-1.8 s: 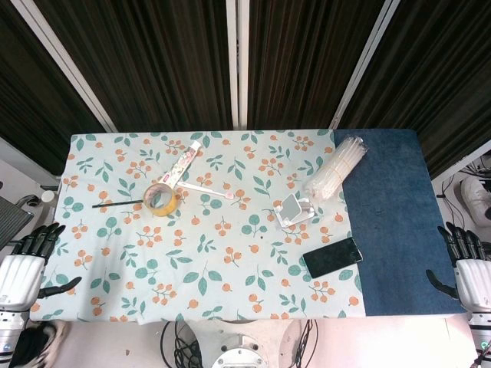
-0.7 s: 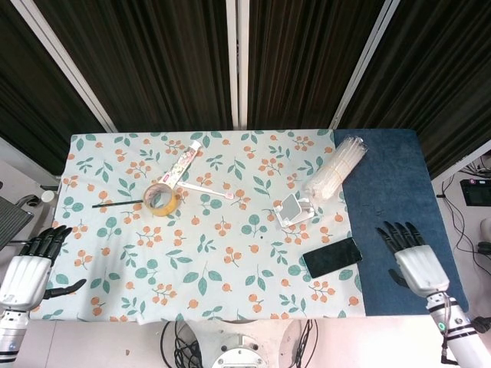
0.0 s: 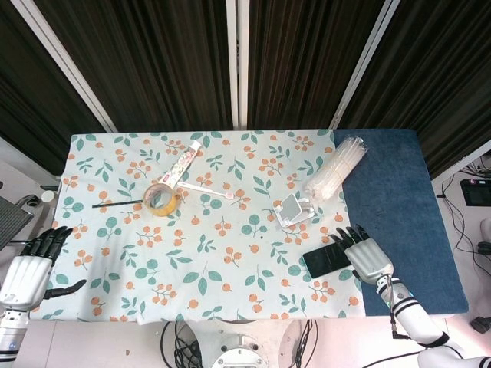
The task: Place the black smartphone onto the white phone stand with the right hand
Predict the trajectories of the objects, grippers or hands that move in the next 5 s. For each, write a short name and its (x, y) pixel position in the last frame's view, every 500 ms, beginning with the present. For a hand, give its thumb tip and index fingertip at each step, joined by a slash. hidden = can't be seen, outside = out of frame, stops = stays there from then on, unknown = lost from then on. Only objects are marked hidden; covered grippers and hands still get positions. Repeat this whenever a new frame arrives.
black smartphone: (332, 258) (332, 258) (332, 258) (332, 257) (330, 256) (329, 253) (328, 248) (331, 233) (329, 203) (317, 193) (310, 190)
right robot hand: (353, 271)/(331, 235) (349, 271)/(328, 235) (347, 270)/(327, 237) (345, 269)/(327, 239) (343, 265)/(326, 238) (342, 263)/(326, 236) (342, 258)/(326, 231) (345, 243)/(330, 215) (343, 214)/(326, 185) (327, 207)/(303, 180) (323, 204)/(291, 181)

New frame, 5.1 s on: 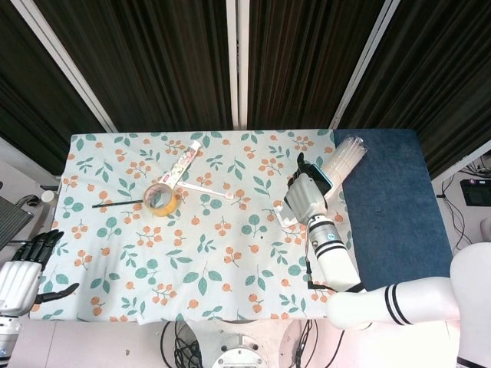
black smartphone: (308, 189) (302, 193) (301, 196) (299, 198) stops
left robot hand: (78, 284)/(64, 232) (77, 285)/(62, 233) (74, 286)/(58, 234) (73, 286)/(56, 234) (72, 287)/(54, 234) stops
right robot hand: (324, 203)/(289, 182) (318, 205)/(282, 186) (316, 207)/(282, 189) (314, 208)/(280, 191) (312, 209)/(279, 193) (311, 209)/(279, 193) (311, 210)/(279, 194) (311, 211)/(279, 195) (311, 210)/(279, 194) (310, 210)/(276, 192) (310, 212)/(271, 189)

